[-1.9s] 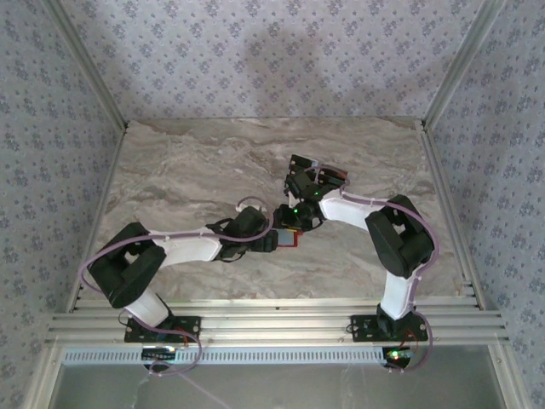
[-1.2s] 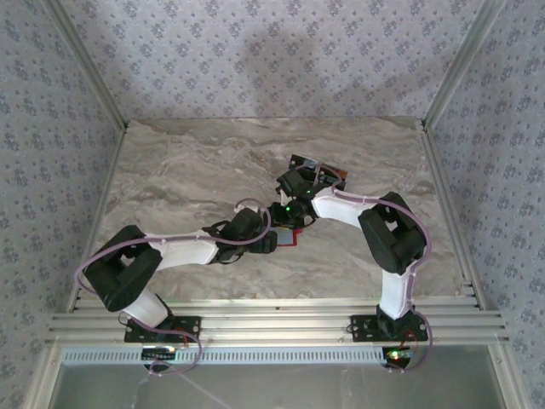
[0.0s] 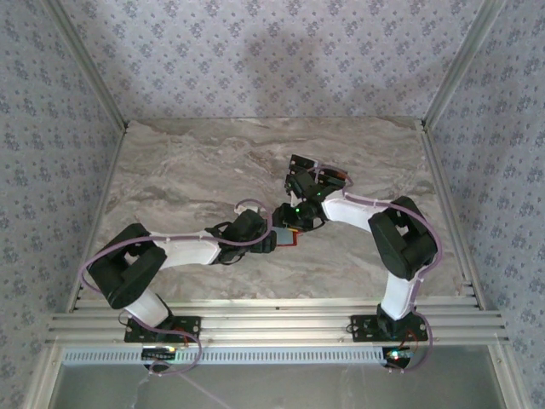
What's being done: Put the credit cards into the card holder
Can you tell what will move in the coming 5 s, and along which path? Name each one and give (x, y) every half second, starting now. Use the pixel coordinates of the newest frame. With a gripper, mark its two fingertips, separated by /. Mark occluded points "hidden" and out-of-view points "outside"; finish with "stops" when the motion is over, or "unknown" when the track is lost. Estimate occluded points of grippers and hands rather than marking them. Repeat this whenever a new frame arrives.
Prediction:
robot's left gripper: (243, 236)/(270, 237) (243, 236)/(270, 237) (243, 236)/(270, 237) (244, 237)/(270, 238) (243, 236)/(269, 237) (242, 237)/(268, 237) (242, 237)/(268, 237) (242, 237)/(268, 237) (231, 238)/(259, 238) (211, 234)/(240, 228) (202, 241)/(230, 232)
robot's right gripper: (275, 224)/(288, 227) (276, 225)/(288, 228) (270, 225)/(282, 228) (267, 225)/(280, 228) (267, 225)/(279, 228) (270, 218)/(283, 222) (274, 220)/(287, 224) (270, 221)/(282, 226) (267, 222)/(279, 227) (250, 218)/(263, 222) (242, 223)/(255, 226)

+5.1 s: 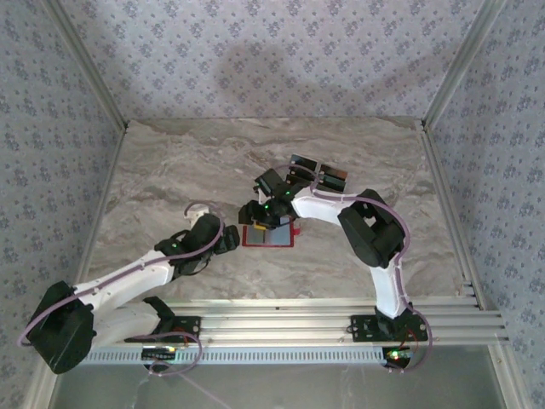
black credit card: hidden (326, 202) (326, 202) (326, 202) (326, 203) (317, 201) (308, 199) (300, 193) (290, 210) (274, 216) (273, 220)
robot's left gripper: (203, 241)/(231, 233) (217, 231)/(245, 225) (216, 221)/(244, 215) (218, 223)/(247, 217) (217, 224)/(246, 217) (217, 224)/(246, 217) (217, 224)/(246, 217) (217, 225)/(245, 218) (215, 226)/(245, 224) (220, 226)/(249, 227) (220, 227)/(248, 229)
robot's right gripper: (242, 222)/(255, 226) (286, 186)/(300, 189) (320, 198)/(332, 193) (320, 203)/(331, 197) (321, 204)/(327, 200) (322, 203)/(325, 200) (318, 203)/(318, 202) (309, 187)/(310, 187) (293, 206)/(293, 206) (280, 215)/(280, 215) (280, 221)/(280, 221)

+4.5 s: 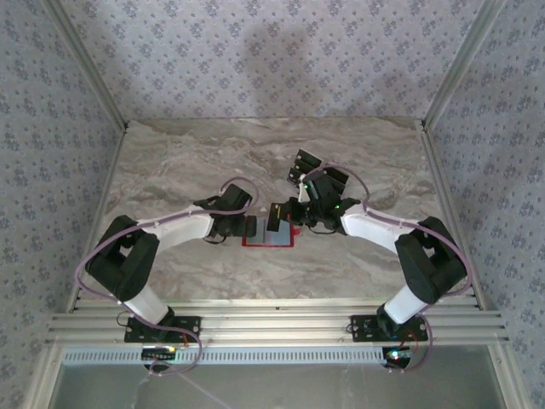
black credit card: (274, 216) (273, 220) (272, 223) (271, 226) (271, 228) (267, 231) (267, 232) (267, 232) (265, 231) stops
robot's left gripper: (220, 226)/(249, 227) (220, 227)/(248, 229) (219, 228)/(247, 229) (219, 229)/(248, 229) (219, 229)/(247, 229) (219, 229)/(247, 229) (219, 229)/(248, 229) (219, 229)/(248, 229) (219, 229)/(248, 229) (218, 230)/(247, 230) (208, 230)/(238, 228)
robot's right gripper: (279, 215)/(280, 215) (280, 221)/(280, 221) (278, 223)/(278, 223) (276, 223)/(277, 223) (277, 226)/(277, 226) (274, 229)/(274, 229) (273, 230)/(273, 231) (271, 229)/(271, 229) (270, 228)/(270, 229) (266, 228)/(268, 229) (266, 224)/(277, 229)

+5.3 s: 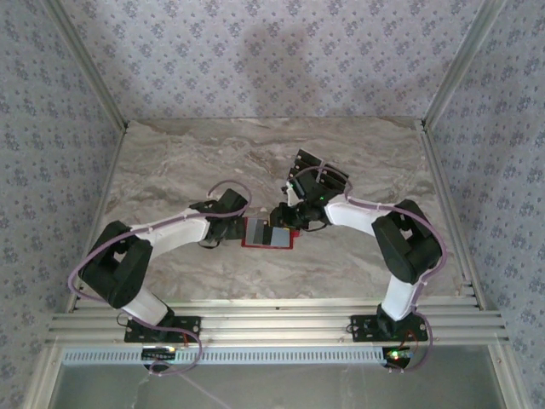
black credit card: (263, 233) (263, 233) (260, 232) (257, 231) (255, 231) (255, 231) (254, 231) (252, 231) stops
robot's left gripper: (205, 231)/(235, 229) (203, 235)/(233, 234) (205, 236)/(234, 234) (206, 236)/(235, 235) (205, 236)/(234, 234) (203, 235)/(232, 233) (204, 235)/(233, 233) (204, 235)/(233, 233) (204, 235)/(233, 233) (197, 234)/(226, 231) (191, 234)/(221, 229)
robot's right gripper: (271, 224)/(277, 225) (274, 232)/(276, 232) (268, 230)/(270, 230) (263, 230)/(265, 230) (260, 229)/(263, 229) (268, 228)/(270, 228) (267, 233)/(269, 233) (264, 232)/(266, 232) stops

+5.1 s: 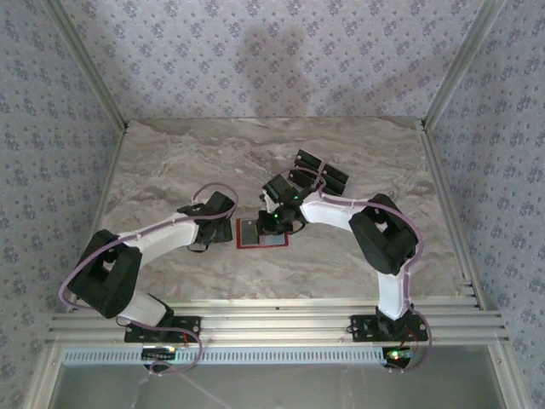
robot's left gripper: (191, 236)/(221, 232) (192, 238)/(222, 234) (196, 236)/(226, 233) (209, 233)/(238, 232) (210, 234)/(239, 232) (216, 235)/(245, 234) (230, 235)/(259, 236) (235, 235)/(264, 238) (231, 237)/(259, 238) stops
robot's right gripper: (259, 233)/(262, 233) (256, 239)/(259, 239) (263, 225)/(273, 225) (270, 227)/(282, 227) (268, 226)/(279, 226) (260, 227)/(272, 227) (258, 227)/(269, 227) (258, 227)/(269, 227) (259, 226)/(271, 227) stops

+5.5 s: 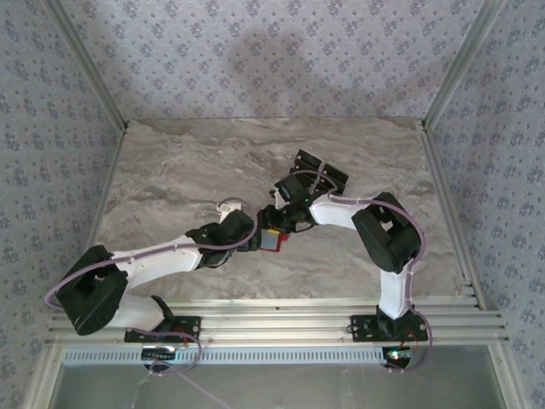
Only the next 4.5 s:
robot's left gripper: (224, 232)/(254, 232) (214, 235)/(244, 233) (208, 235)/(237, 233) (207, 236)/(237, 234) (211, 237)/(240, 235) (216, 235)/(246, 234) (223, 236)/(252, 236) (231, 233)/(260, 235) stops
robot's right gripper: (257, 226)/(268, 229) (258, 231)/(269, 233) (264, 246)/(276, 248) (268, 243)/(279, 244) (268, 232)/(280, 233) (266, 223)/(277, 224) (258, 228)/(269, 229) (257, 226)/(268, 228) (257, 226)/(269, 227) (263, 226)/(274, 229)

